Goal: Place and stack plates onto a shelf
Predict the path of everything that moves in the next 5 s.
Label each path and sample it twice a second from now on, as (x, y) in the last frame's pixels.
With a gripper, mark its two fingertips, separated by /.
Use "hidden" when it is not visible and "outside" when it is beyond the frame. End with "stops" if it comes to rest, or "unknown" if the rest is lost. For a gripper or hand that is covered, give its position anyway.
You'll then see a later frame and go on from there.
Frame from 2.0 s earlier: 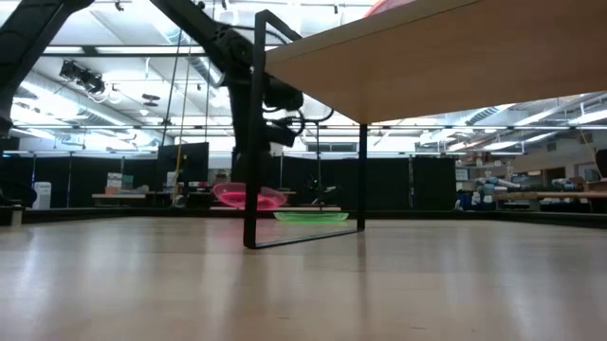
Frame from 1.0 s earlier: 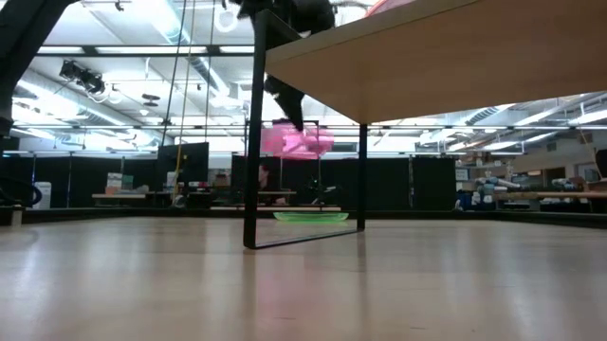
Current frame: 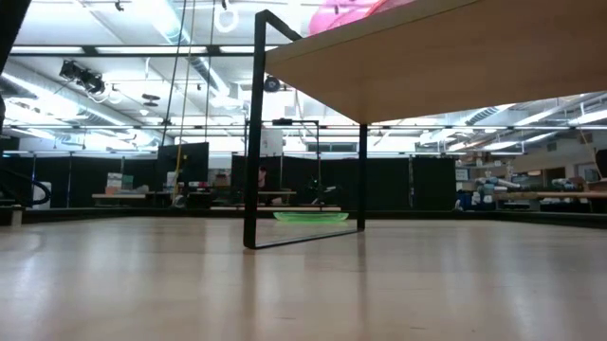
translucent pink plate: (355, 23) (371, 3) (396, 3) (391, 8) (391, 12) (398, 17) (408, 20) stops

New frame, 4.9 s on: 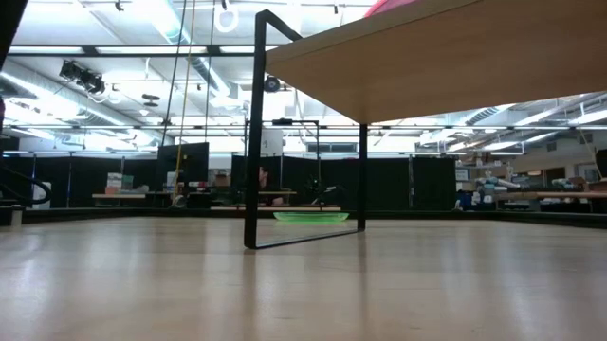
translucent green plate: (311, 217) (311, 217) (311, 217) (311, 217) (311, 217) (311, 217) (311, 217) (313, 217) (312, 216) (300, 212) (293, 211)
robot's left gripper: outside (281, 1)/outside (262, 37)/(258, 25) (217, 98)/(211, 86) (230, 136)/(230, 133) (272, 150)/(272, 153) (288, 195)/(287, 198) (290, 210)/(289, 214) (286, 213)/(285, 217) stops
robot's right gripper: (467, 71)/(475, 85) (466, 70)/(475, 85) (466, 70)/(475, 85) (465, 70)/(474, 85) (461, 70)/(469, 85) (439, 54)/(447, 71) stops

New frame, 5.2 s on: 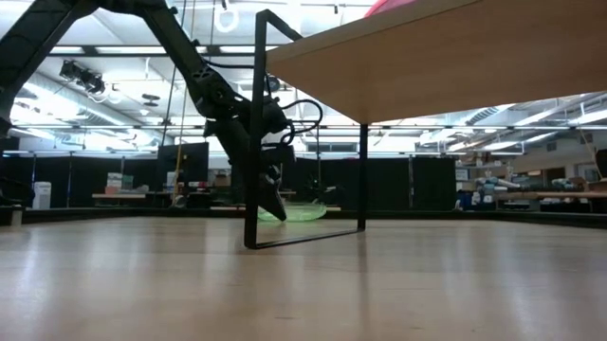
translucent green plate: (292, 212) (284, 203) (297, 154) (309, 112) (314, 100) (314, 100) (313, 99) (313, 95) (315, 93) hidden hidden
robot's left gripper: (283, 217)/(283, 217) (279, 195)/(279, 195) (290, 130)/(290, 130) (297, 104)/(297, 104) (299, 94)/(298, 95) (299, 94)/(299, 94) (299, 94)/(299, 94) (300, 92)/(299, 95) (301, 90)/(297, 98) (308, 69)/(304, 77) (296, 60)/(291, 69)
robot's right gripper: (438, 53)/(446, 70) (438, 52)/(445, 70) (405, 49)/(416, 66) (363, 73)/(375, 89) (342, 81)/(354, 98) (343, 87)/(351, 98) (345, 90)/(349, 95) (346, 90)/(349, 94) (347, 92)/(347, 92) (348, 90)/(349, 90) (388, 47)/(388, 48)

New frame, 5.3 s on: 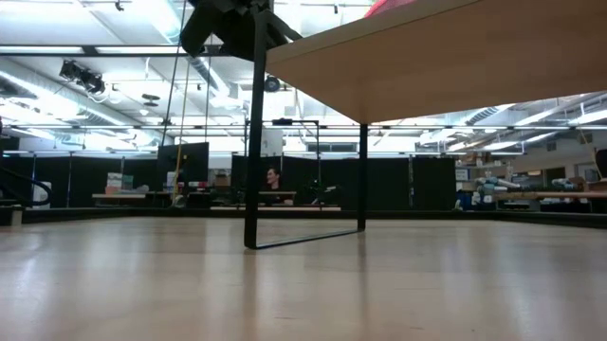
robot's right gripper: (426, 26)/(426, 27) outside outside outside outside outside outside outside outside outside outside

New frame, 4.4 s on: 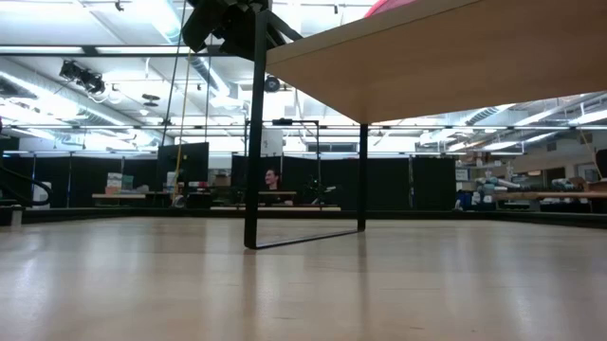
robot's left gripper: (292, 59)/(288, 65) (292, 59)/(288, 65) (312, 20)/(312, 24) outside outside outside (137, 24)/(126, 12) (145, 57)/(141, 49) (153, 58)/(147, 50) (154, 76)/(147, 67) (154, 75)/(147, 67)
robot's right gripper: outside outside outside/(602, 30) outside/(426, 6) outside outside outside outside outside outside (499, 3)/(493, 11)

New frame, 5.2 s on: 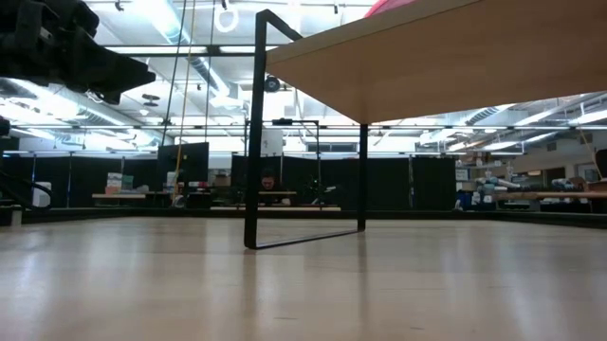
robot's right gripper: (489, 24)/(484, 31) (477, 50)/(472, 56) (472, 66)/(468, 71) (461, 86)/(459, 90) stops

